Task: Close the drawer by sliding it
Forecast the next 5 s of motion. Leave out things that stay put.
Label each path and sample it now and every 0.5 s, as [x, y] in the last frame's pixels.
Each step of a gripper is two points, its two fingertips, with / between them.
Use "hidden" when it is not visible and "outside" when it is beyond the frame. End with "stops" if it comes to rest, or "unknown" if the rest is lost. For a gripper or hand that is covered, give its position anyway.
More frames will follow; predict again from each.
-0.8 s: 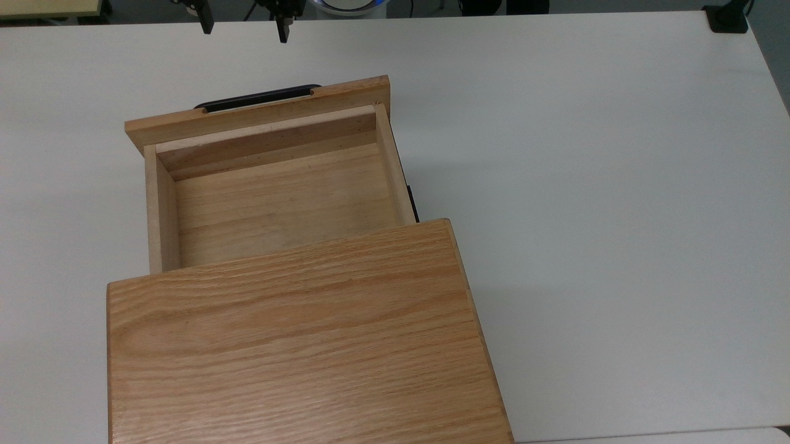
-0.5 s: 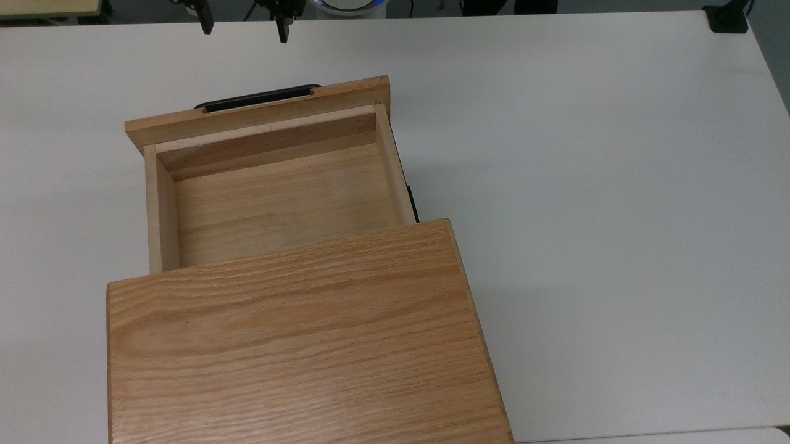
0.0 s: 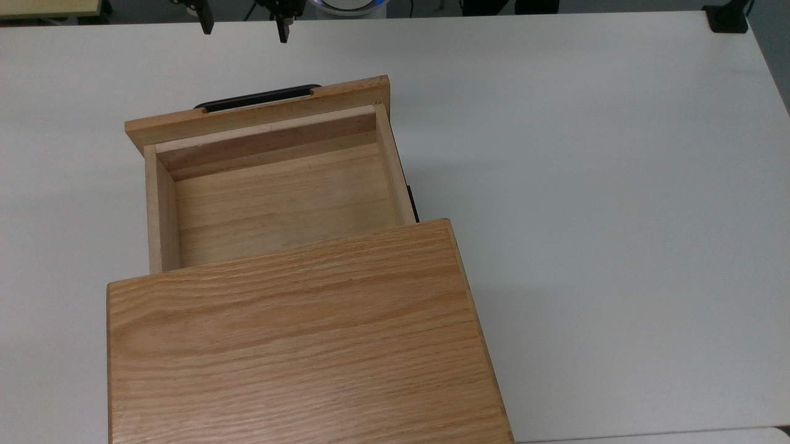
wooden drawer with black handle: [281, 189] [281, 189] [281, 189] [281, 189] [281, 189] [281, 189] [283, 201] [289, 239] [297, 290] [301, 320] [302, 327]
black two-finger gripper: [207, 32]/[284, 41] [206, 33]/[282, 40] [201, 35]/[277, 38] [197, 42]/[272, 39] [216, 62]/[267, 57] [245, 85]/[254, 84] [255, 116]/[261, 115] [263, 153]/[270, 152] [269, 195]/[276, 194] [271, 224]/[278, 224] [269, 234]/[276, 236]

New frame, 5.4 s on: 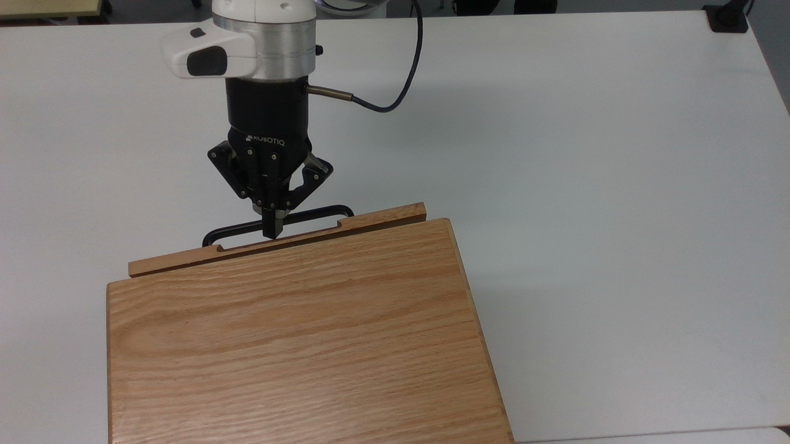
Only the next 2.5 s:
wooden drawer with black handle: [302, 328] [305, 344] [306, 350] stops
black two-finger gripper: [268, 237]/[274, 238] [270, 249]/[277, 251] [262, 244]/[277, 248] [228, 183]/[276, 202] [224, 76]/[294, 105] [232, 25]/[306, 44]

